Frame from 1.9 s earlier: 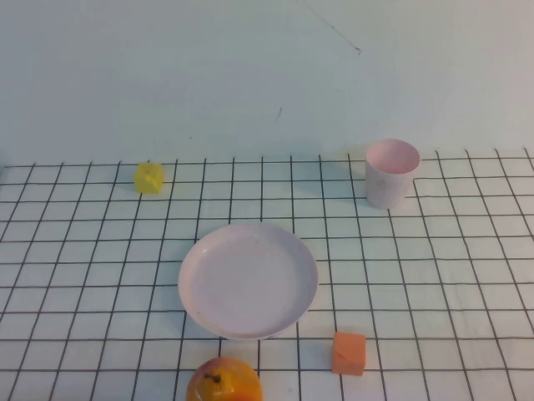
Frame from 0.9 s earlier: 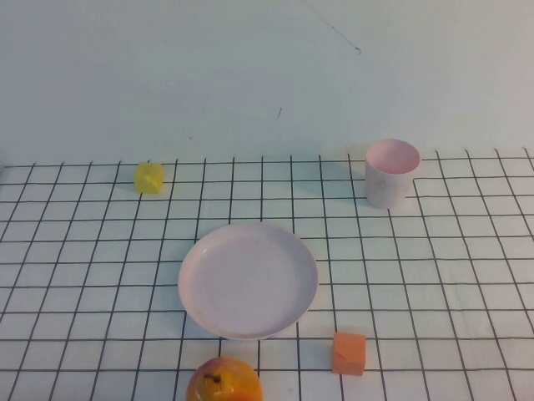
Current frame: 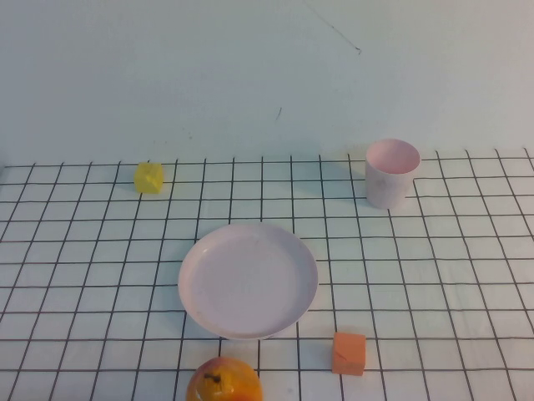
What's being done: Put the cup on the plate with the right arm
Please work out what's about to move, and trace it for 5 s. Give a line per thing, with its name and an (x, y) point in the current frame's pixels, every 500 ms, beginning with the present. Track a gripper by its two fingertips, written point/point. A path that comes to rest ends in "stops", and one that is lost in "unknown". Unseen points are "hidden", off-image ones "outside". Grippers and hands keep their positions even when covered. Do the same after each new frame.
pink cup: (391, 173) (391, 173) (391, 173) (391, 173) (391, 173) (391, 173) (391, 173) (391, 173) (391, 173) (391, 173) (371, 182)
robot's right gripper: outside outside outside outside outside outside outside outside (489, 94)/(495, 91) (409, 135)/(432, 121) (404, 172)/(424, 162)

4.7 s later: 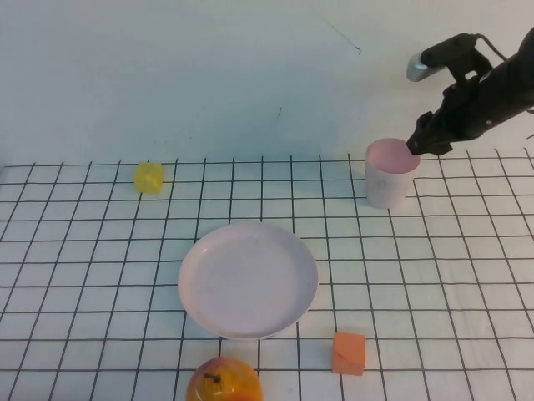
pink cup: (391, 173) (358, 189) (325, 204) (275, 220) (242, 241) (246, 257) stops
robot's right gripper: (412, 150)/(435, 137) (409, 172)/(416, 168) (375, 155)/(376, 155) (274, 226)/(275, 225) (245, 206)/(245, 205) (255, 240)/(256, 239) (251, 232)/(264, 210) (242, 153)/(256, 136) outside outside (374, 48)/(374, 48)

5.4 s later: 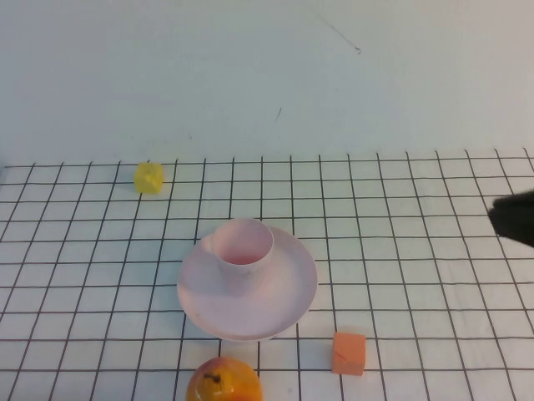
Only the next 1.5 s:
robot's right gripper: (485, 216)/(485, 215) outside outside outside

